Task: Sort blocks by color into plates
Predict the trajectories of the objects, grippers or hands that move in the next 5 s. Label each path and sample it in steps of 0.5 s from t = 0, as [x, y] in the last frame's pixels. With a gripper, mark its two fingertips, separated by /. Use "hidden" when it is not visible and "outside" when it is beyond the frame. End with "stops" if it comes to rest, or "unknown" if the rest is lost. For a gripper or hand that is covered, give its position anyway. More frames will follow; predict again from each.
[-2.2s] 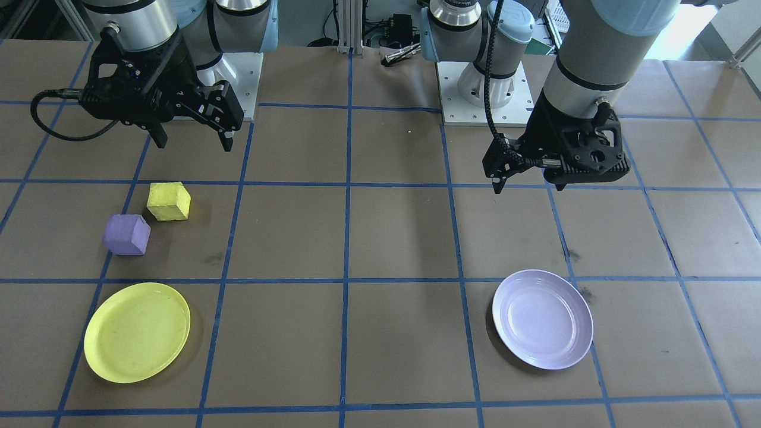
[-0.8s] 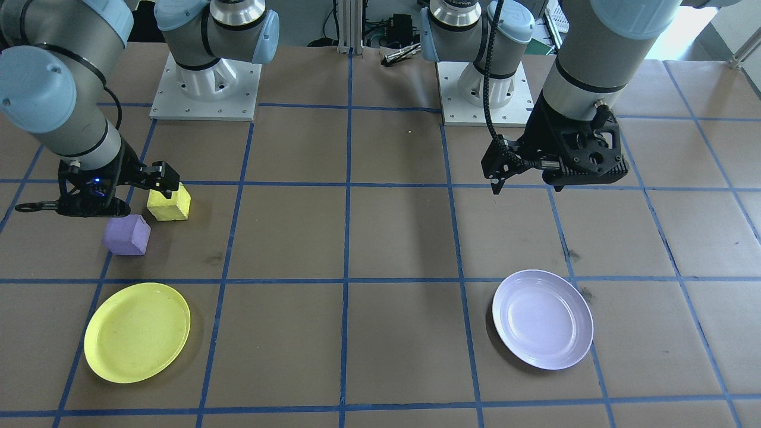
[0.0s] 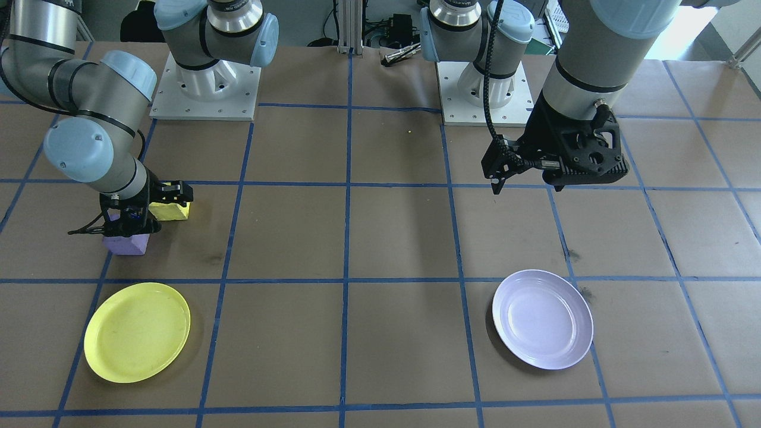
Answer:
yellow foam block: [169, 201] [168, 201] [153, 210] [139, 223] [139, 279] [140, 314] [143, 316] stops
robot's right gripper: [182, 204]/[144, 207] [187, 203]/[160, 206] [180, 205]/[152, 207] [152, 226]/[121, 226] [140, 287]/[107, 287] [163, 316]/[113, 316] [150, 304]/[98, 307] [119, 248]/[69, 256] [142, 236]/[106, 242] [139, 232]/[119, 236] [139, 227]/[118, 230]

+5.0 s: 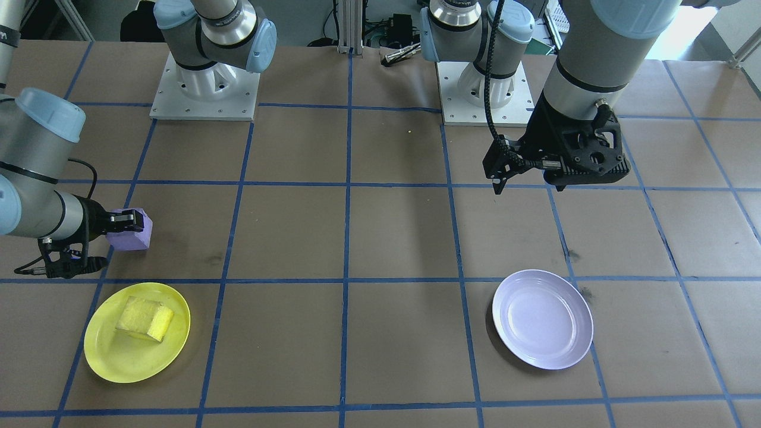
purple foam block: [130, 229] [199, 225] [283, 230] [367, 235] [384, 240] [389, 244] stops
robot's left gripper: [556, 187]/[499, 190] [557, 186]/[500, 189] [556, 186]/[499, 189] [556, 186]/[499, 189] [555, 187]/[498, 190] [548, 192]/[491, 194] [498, 193]/[443, 195] [462, 195]/[414, 207] [430, 209]/[389, 227] [424, 226]/[385, 242] [420, 234]/[383, 253]
robot's right gripper: [139, 228]/[118, 231] [205, 224]/[183, 223] [322, 217]/[297, 214] [401, 228]/[357, 223] [410, 225]/[367, 220] [391, 229]/[348, 224] [294, 210]/[244, 205] [222, 174]/[166, 165] [214, 157]/[156, 148] stops

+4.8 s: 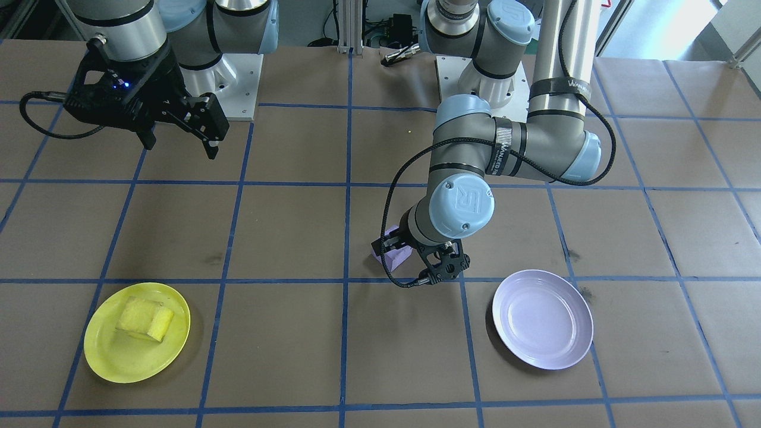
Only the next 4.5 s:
purple foam block: [392, 247] [392, 247] [392, 247] [398, 246] [408, 244] [454, 262] [504, 284] [555, 305] [551, 310] [546, 314]
robot's left gripper: [421, 231]/[383, 249] [415, 235]/[380, 256] [403, 241]/[386, 252] [393, 248]/[393, 248] [403, 245]/[403, 245] [477, 269]/[477, 269] [541, 294]/[540, 294] [582, 304]/[537, 300] [583, 297]/[535, 293] [564, 253]/[506, 247]
robot's right gripper: [213, 156]/[154, 147] [212, 155]/[153, 146] [211, 155]/[153, 145] [211, 155]/[152, 145] [210, 155]/[152, 145] [211, 154]/[152, 145] [211, 155]/[153, 145] [211, 154]/[153, 144] [211, 147]/[153, 138] [211, 136]/[152, 127]

